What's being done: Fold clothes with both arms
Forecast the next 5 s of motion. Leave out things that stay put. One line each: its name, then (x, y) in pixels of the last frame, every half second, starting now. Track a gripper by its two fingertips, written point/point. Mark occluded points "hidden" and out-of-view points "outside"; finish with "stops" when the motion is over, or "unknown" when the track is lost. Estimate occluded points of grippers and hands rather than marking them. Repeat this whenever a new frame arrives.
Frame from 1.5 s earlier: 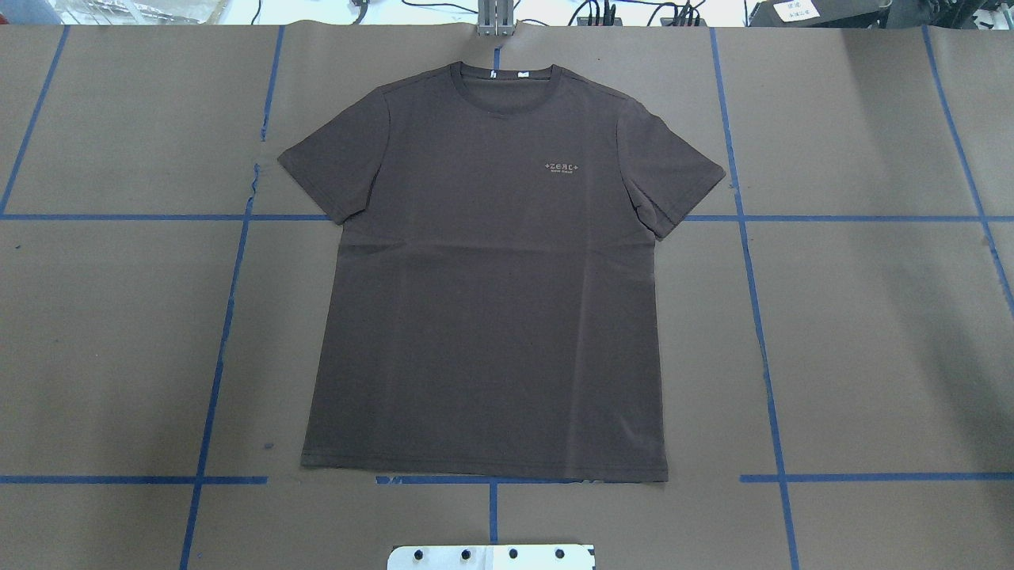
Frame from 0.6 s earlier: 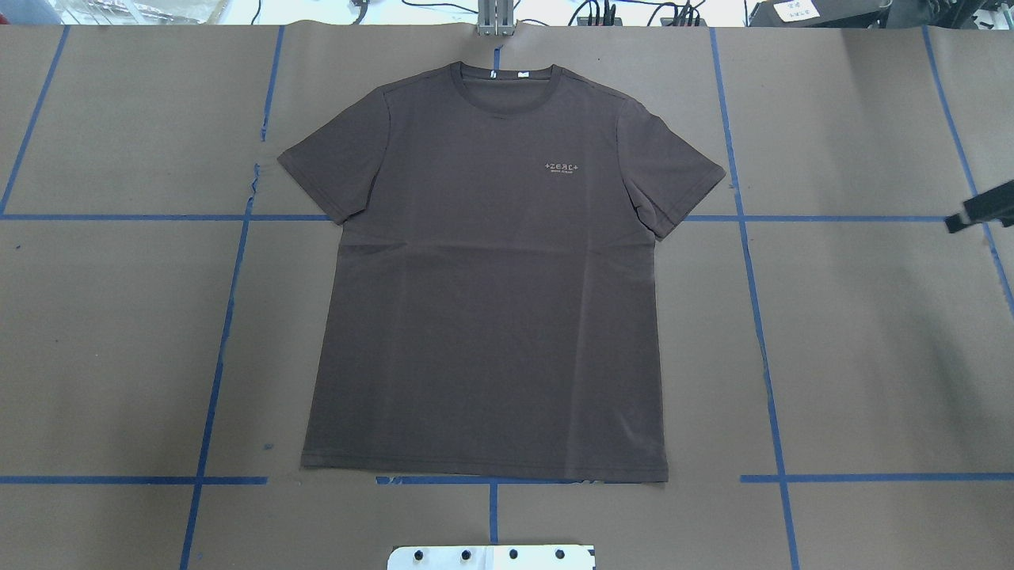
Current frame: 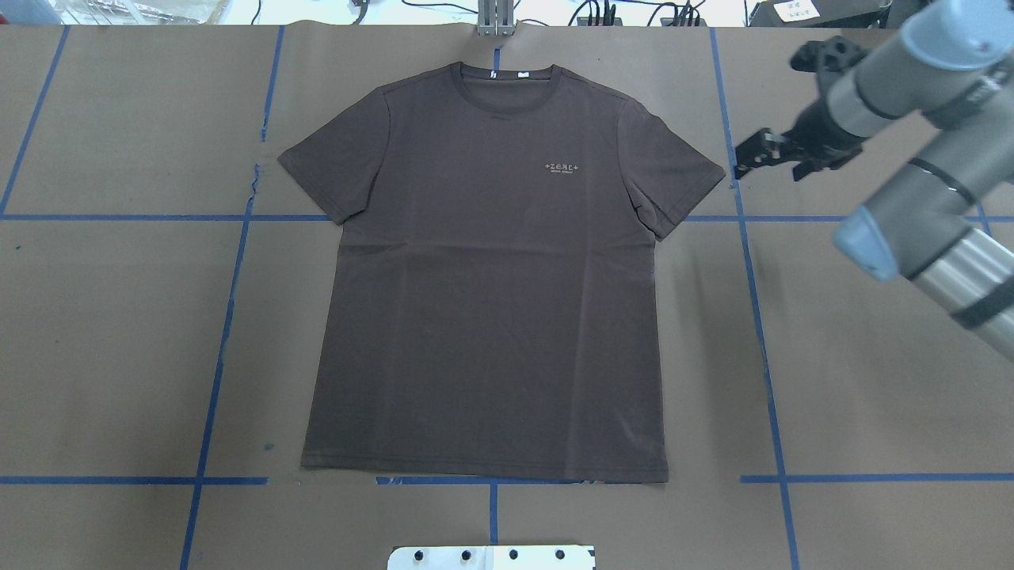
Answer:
robot's left gripper: outside outside outside outside outside outside outside outside outside outside (49, 174)/(105, 171)
robot's right gripper: (738, 175)/(791, 176) (695, 143)/(741, 154) (698, 154)/(739, 165) (701, 163)/(735, 172) (708, 168)/(731, 174) (711, 169)/(711, 169) (666, 154)/(666, 154) (617, 144)/(618, 144) (588, 139)/(589, 140) (542, 128)/(576, 140) (540, 140)/(589, 167)

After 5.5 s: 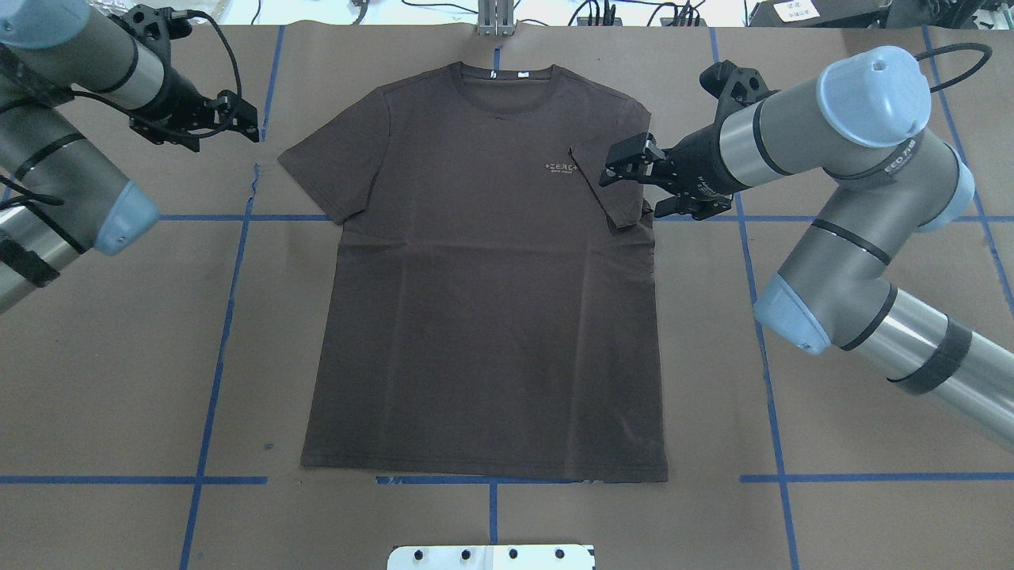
robot's left gripper: (199, 146)/(254, 138) (259, 148)/(310, 139) (269, 150)/(310, 143) (272, 157)/(305, 152) (283, 157)/(302, 154) (312, 144)/(313, 144) (370, 142)/(371, 141) (390, 133)/(391, 133) (408, 155)/(426, 147) (395, 222)/(435, 206) (390, 240)/(429, 222)
robot's right gripper: (602, 180)/(652, 208) (612, 179)/(662, 208) (611, 178)/(661, 207) (610, 177)/(660, 206) (608, 176)/(658, 205) (610, 175)/(660, 204) (623, 166)/(672, 196) (626, 163)/(676, 193) (625, 169)/(674, 198) (598, 287)/(649, 311) (600, 398)/(648, 422)

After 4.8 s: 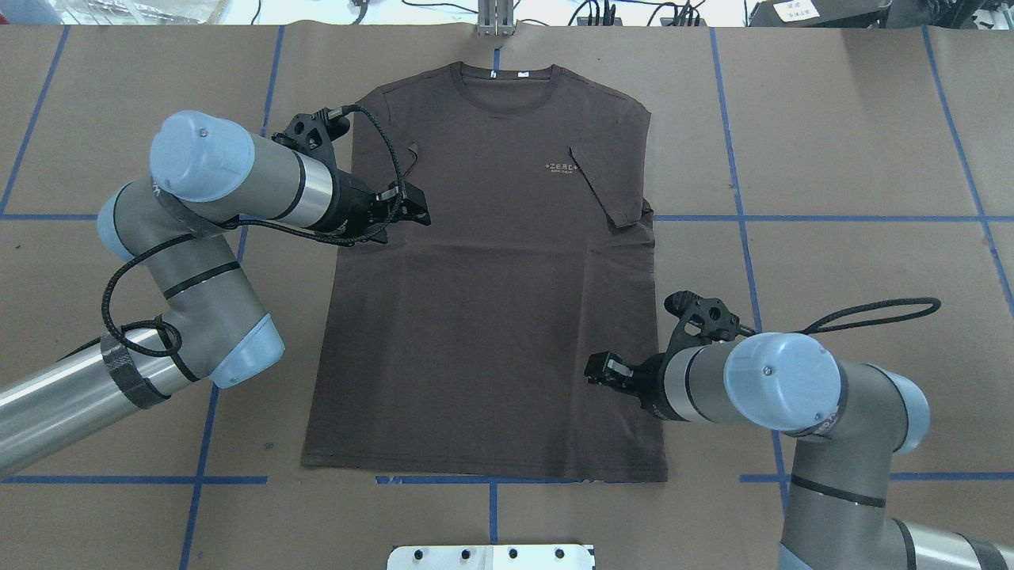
dark brown T-shirt: (494, 275) (494, 275) (494, 275) (494, 275) (494, 275) (494, 275) (494, 275) (494, 275) (494, 275) (495, 286) (498, 310)
robot's left gripper: (389, 235)/(428, 218) (390, 244)/(431, 225) (388, 244)/(430, 224) (388, 244)/(430, 224) (385, 245)/(427, 225) (352, 283)/(396, 258) (304, 409)/(351, 384) (283, 454)/(327, 430) (292, 461)/(322, 445) (311, 457)/(312, 457) (321, 498)/(321, 497)
robot's right gripper: (593, 373)/(643, 395) (618, 438)/(662, 465) (636, 457)/(675, 481) (643, 462)/(674, 481) (654, 472)/(656, 474) (650, 465)/(651, 466) (649, 464)/(650, 464) (648, 463)/(649, 464) (648, 462)/(649, 463) (648, 462)/(649, 463) (676, 491)/(677, 492)

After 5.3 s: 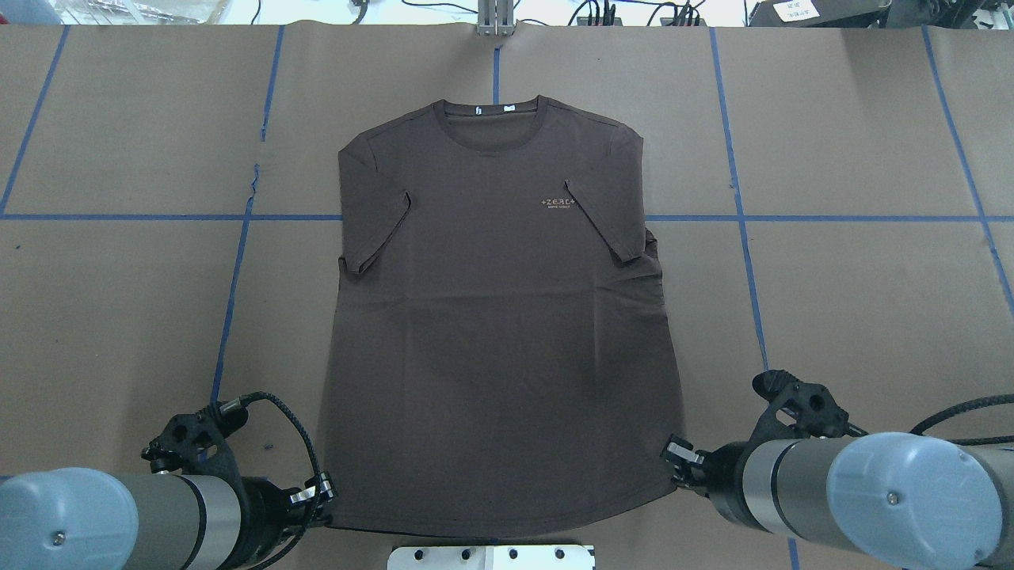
dark brown T-shirt: (499, 323) (496, 270) (496, 236) (495, 214) stops
robot's left gripper: (326, 510)/(327, 509) (341, 348)/(341, 347) (341, 221)/(342, 220) (336, 152)/(337, 151) (336, 145)/(336, 145) (336, 145)/(340, 143) (334, 140)/(347, 133) (321, 150)/(336, 141) (323, 148)/(338, 138) stops
robot's right gripper: (678, 475)/(680, 476) (635, 324)/(636, 325) (631, 200)/(632, 201) (634, 134)/(635, 134) (633, 117)/(634, 118) (624, 125)/(626, 126) (613, 120)/(634, 135) (649, 192)/(681, 216) (644, 233)/(679, 260) (643, 254)/(677, 280) (649, 268)/(666, 281)

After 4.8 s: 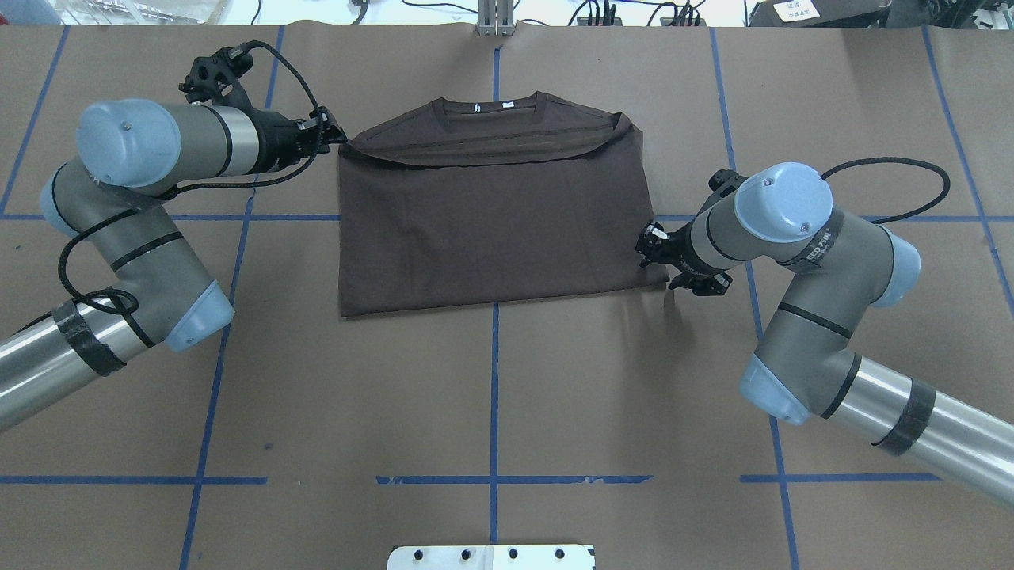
dark brown T-shirt: (497, 207) (503, 214) (538, 260) (567, 344) (581, 386) stops
robot's left gripper: (329, 145)/(344, 136) (329, 145)/(344, 136) (332, 142)/(347, 132) (353, 159)/(367, 150) (377, 260)/(405, 242) (375, 350)/(405, 332) (376, 383)/(406, 368) (376, 383)/(402, 370) (378, 381)/(401, 369) (385, 376)/(396, 370) (388, 354)/(388, 354)
robot's right gripper: (644, 262)/(673, 284) (659, 276)/(659, 276) (684, 356)/(685, 356) (675, 529)/(676, 530) (666, 547)/(688, 557) (663, 431)/(720, 467) (668, 385)/(726, 426) stops

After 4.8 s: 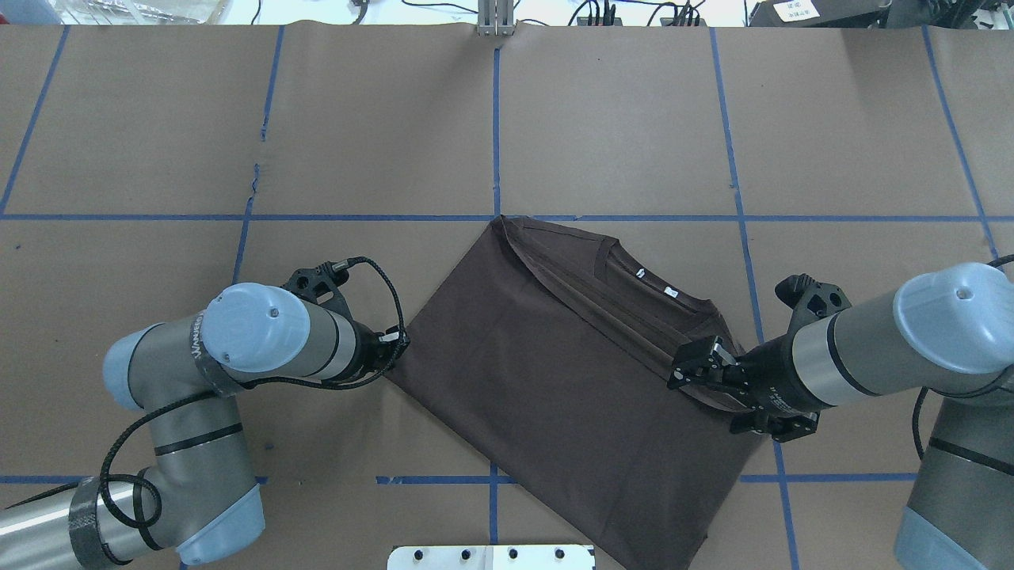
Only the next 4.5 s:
dark brown T-shirt: (581, 386) (581, 386) (581, 386) (581, 386) (579, 384) (556, 370) (526, 347) (494, 288) (479, 261) (479, 261)
robot's left gripper: (391, 363)/(391, 363) (382, 342)/(383, 342) (371, 366)/(401, 352) (374, 371)/(402, 358) (383, 371)/(404, 362) (386, 358)/(387, 357) (360, 252)/(362, 251) (387, 137)/(389, 136) (374, 115)/(397, 106) (332, 161)/(357, 150)
robot's right gripper: (672, 384)/(729, 424) (671, 383)/(728, 423) (670, 382)/(727, 422) (669, 382)/(726, 422) (670, 382)/(726, 422) (669, 382)/(726, 422) (656, 367)/(712, 408) (630, 338)/(684, 379) (585, 319)/(637, 358) (541, 340)/(599, 358)

